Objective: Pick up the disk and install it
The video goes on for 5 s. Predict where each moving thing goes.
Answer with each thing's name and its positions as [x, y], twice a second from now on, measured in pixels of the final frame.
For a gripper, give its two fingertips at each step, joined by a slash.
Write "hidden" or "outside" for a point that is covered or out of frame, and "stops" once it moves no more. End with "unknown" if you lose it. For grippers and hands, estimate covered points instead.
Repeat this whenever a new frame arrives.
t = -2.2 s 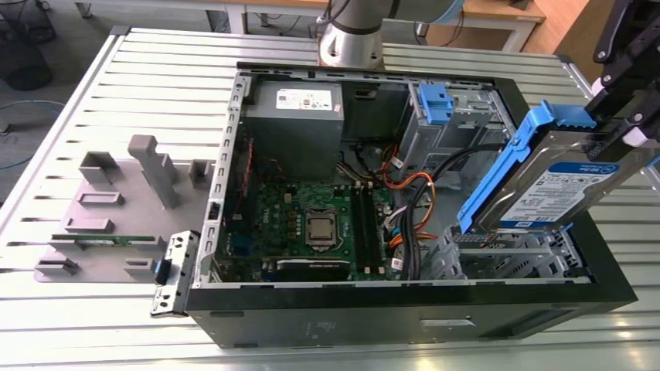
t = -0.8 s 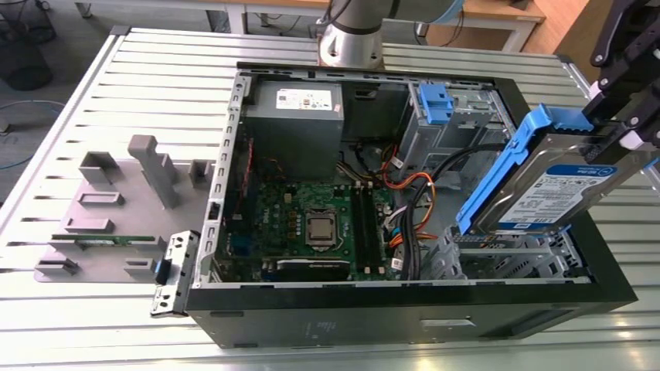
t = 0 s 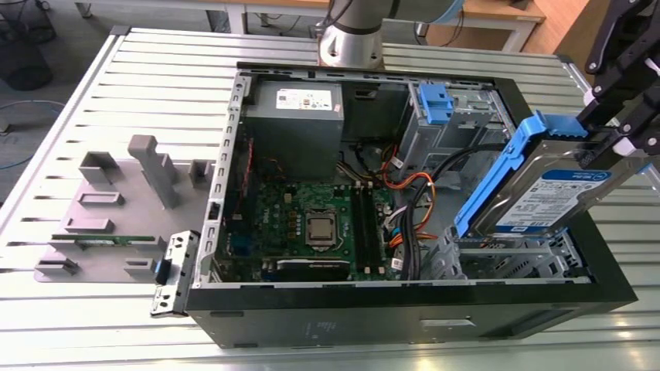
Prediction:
hard disk in blue caddy: [549, 181] [547, 183] [545, 184] [545, 185] [545, 186] [545, 188] [545, 189] [546, 191] [546, 191] [546, 192] [540, 197]
black two-finger gripper: [574, 145]/[584, 163] [572, 147]/[582, 165] [570, 148]/[580, 167] [569, 150]/[578, 169] [569, 152]/[578, 170] [569, 154]/[578, 172] [568, 156]/[578, 174] [568, 158]/[577, 175] [568, 158]/[577, 175] [567, 159]/[576, 176] [562, 165]/[571, 183]

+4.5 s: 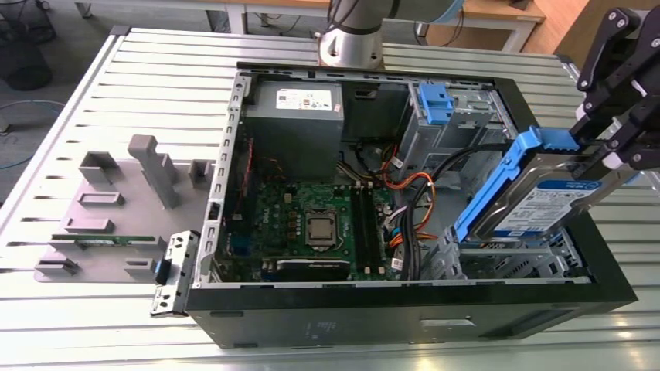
hard disk in blue caddy: [546, 192] [540, 197] [535, 202] [530, 208] [524, 213] [519, 218] [514, 224] [509, 228] [506, 233] [501, 237] [498, 242]
black two-finger gripper: [567, 159]/[576, 176] [562, 165]/[571, 183] [556, 172]/[564, 189] [549, 178]/[558, 195] [543, 184]/[551, 200] [536, 191]/[544, 206] [530, 196]/[538, 211] [525, 201]/[533, 216] [520, 206]/[527, 220] [515, 211]/[522, 225] [510, 215]/[517, 229]

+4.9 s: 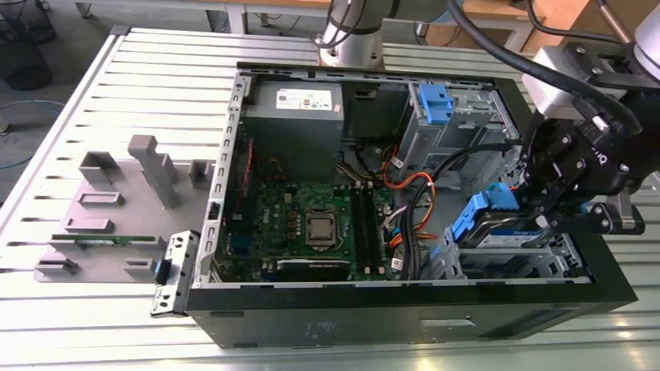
hard disk in blue caddy: [498, 241] [496, 244] [493, 247] [490, 250] [488, 254] [483, 260] [478, 265] stops
black two-finger gripper: [510, 214]/[518, 229] [507, 218]/[515, 232] [504, 221]/[511, 235] [501, 224]/[508, 239] [498, 228]/[505, 242] [496, 217]/[506, 244] [494, 209]/[507, 246] [494, 208]/[507, 246] [495, 207]/[508, 244] [498, 205]/[510, 242] [499, 203]/[512, 239]

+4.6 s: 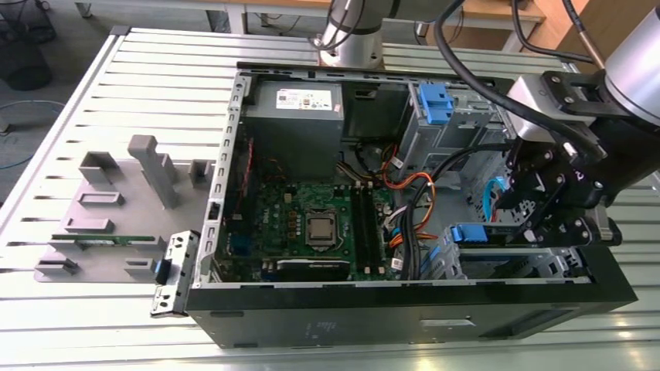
black two-finger gripper: [498, 204]/[510, 241] [500, 202]/[512, 239] [501, 201]/[513, 237] [503, 199]/[515, 235] [504, 197]/[516, 232] [504, 195]/[517, 229] [503, 192]/[517, 226] [503, 188]/[517, 223] [503, 186]/[516, 221] [501, 190]/[515, 224] [500, 192]/[514, 226]

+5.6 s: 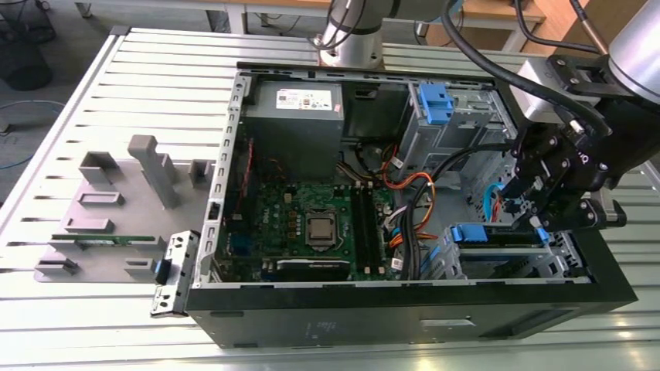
black two-finger gripper: [500, 194]/[514, 228] [502, 197]/[512, 224] [503, 201]/[511, 221] [504, 205]/[509, 217] [505, 207]/[508, 216] [504, 208]/[507, 217] [503, 209]/[506, 217] [502, 210]/[505, 218] [502, 213]/[505, 221] stops

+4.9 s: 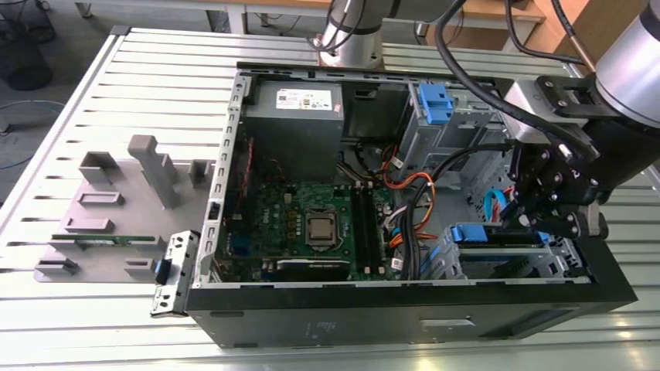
black two-finger gripper: [500, 216]/[503, 225] [499, 217]/[502, 225] [498, 218]/[501, 226] [497, 219]/[500, 228] [496, 220]/[499, 229] [496, 220]/[499, 229] [496, 219]/[499, 228] [497, 218]/[500, 227] [498, 216]/[501, 226] [505, 209]/[509, 218] [513, 202]/[517, 211]

